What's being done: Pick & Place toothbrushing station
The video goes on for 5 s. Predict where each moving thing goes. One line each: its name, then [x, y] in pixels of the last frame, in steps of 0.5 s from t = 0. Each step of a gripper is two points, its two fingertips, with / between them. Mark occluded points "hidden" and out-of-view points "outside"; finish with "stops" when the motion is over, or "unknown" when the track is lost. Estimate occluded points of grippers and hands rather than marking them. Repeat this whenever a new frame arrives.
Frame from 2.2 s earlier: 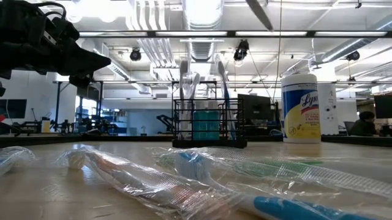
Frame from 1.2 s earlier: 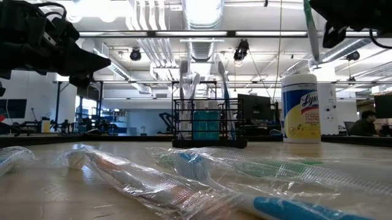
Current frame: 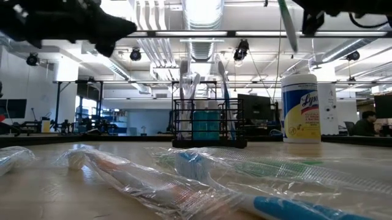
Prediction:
wrapped green and white toothbrush: [284, 7] [244, 5] [237, 8] [229, 11] [221, 13] [222, 13] [224, 15] [223, 24] [228, 56] [230, 81] [231, 97]
robot's left gripper: [136, 27]/[136, 25] [177, 13]/[175, 4] [203, 5]/outside outside outside outside outside [214, 3]/[214, 2] [223, 37]/[223, 37] [227, 61]/[227, 61] [230, 78]/[230, 78]

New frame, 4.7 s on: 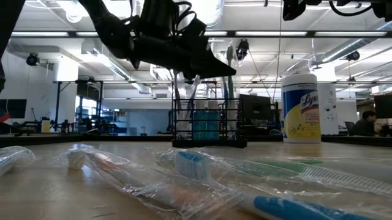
robot's left gripper: [228, 69]/[229, 69] [230, 78]/[231, 77] [233, 72]/[236, 68] [227, 54]/[231, 44] [170, 9]/outside [115, 13]/[115, 13] [111, 32]/[111, 32] [110, 30]/[110, 30] [107, 50]/[107, 50] [106, 62]/[106, 62] [106, 64]/[105, 63]
robot's right gripper: outside outside outside outside outside outside outside outside [294, 14]/[292, 17] [295, 21]/[293, 24] [281, 41]/[280, 44]

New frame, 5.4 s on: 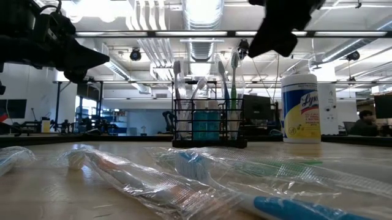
wrapped green and white toothbrush: [273, 166] [273, 166] [273, 166] [273, 166] [270, 164] [259, 161] [250, 159] [249, 159] [257, 139] [276, 90] [296, 40]
wrapped blue and white toothbrush: [291, 203] [291, 203] [291, 203] [291, 203] [291, 203] [291, 203] [291, 203] [291, 203] [292, 204] [296, 205] [300, 207]
robot's right gripper: [250, 52]/[250, 55] [244, 70]/[242, 88] [285, 120]/[275, 136] [304, 123]/[283, 134] [352, 166]/[318, 164] [298, 163]/[290, 152] [258, 112]/[239, 111] [228, 150]/[206, 145] [231, 178]/[217, 172] [223, 119]/[222, 119] outside

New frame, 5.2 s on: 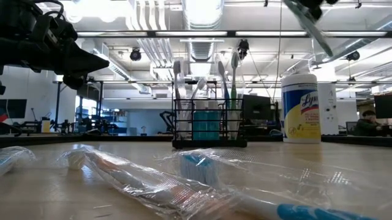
wrapped green and white toothbrush: [304, 20] [312, 32] [321, 43] [314, 22] [277, 12] [245, 56] [233, 79] [228, 93] [227, 97] stops
robot's right gripper: outside [304, 25]/[304, 25] [310, 23]/[310, 23] outside outside [242, 26]/[242, 26] [225, 47]/[225, 47] [220, 67]/[220, 67] [219, 85]/[219, 85] [219, 88]/[219, 90] [223, 76]/[224, 82]

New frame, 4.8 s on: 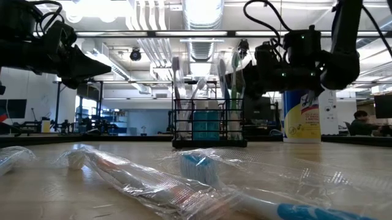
robot's left gripper: [108, 73]/[108, 72] [108, 73]/[108, 72] [108, 73]/[108, 72] [108, 73]/[108, 72] [108, 75]/[108, 74] [108, 75]/[108, 74] [107, 73]/[107, 72] [103, 75]/[103, 74] [99, 79]/[99, 79] stops
robot's right gripper: [220, 79]/[221, 84] [237, 62]/[238, 68] [277, 42]/[277, 42] [290, 43]/[290, 43] [290, 50]/[290, 50] [289, 62]/[289, 62] [280, 51]/[280, 51] outside [216, 5]/[216, 6] [273, 31]/[275, 64] [302, 139]/[299, 154]

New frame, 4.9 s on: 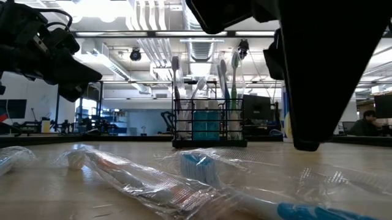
wrapped blue and white toothbrush: [301, 208] [307, 209] [346, 190] [277, 42] [222, 1] [196, 18] [183, 22] [182, 24] [182, 26] [182, 28] [170, 19]
robot's left gripper: [98, 81]/[98, 80] [98, 82]/[97, 81] [98, 82]/[98, 81] [104, 58]/[104, 58] [109, 35]/[108, 34] [133, 34]/[130, 29] [162, 19]/[155, 9] [178, 13]/[172, 3] [180, 10]/outside [180, 3]/outside outside
robot's right gripper: [312, 134]/[307, 147] [320, 213]/[311, 207] [308, 205]/[307, 203] [227, 35]/[227, 36] outside outside [179, 4]/[179, 4] [179, 12]/[179, 13] [178, 10]/[178, 10] [179, 11]/[179, 12] [181, 6]/[180, 8]

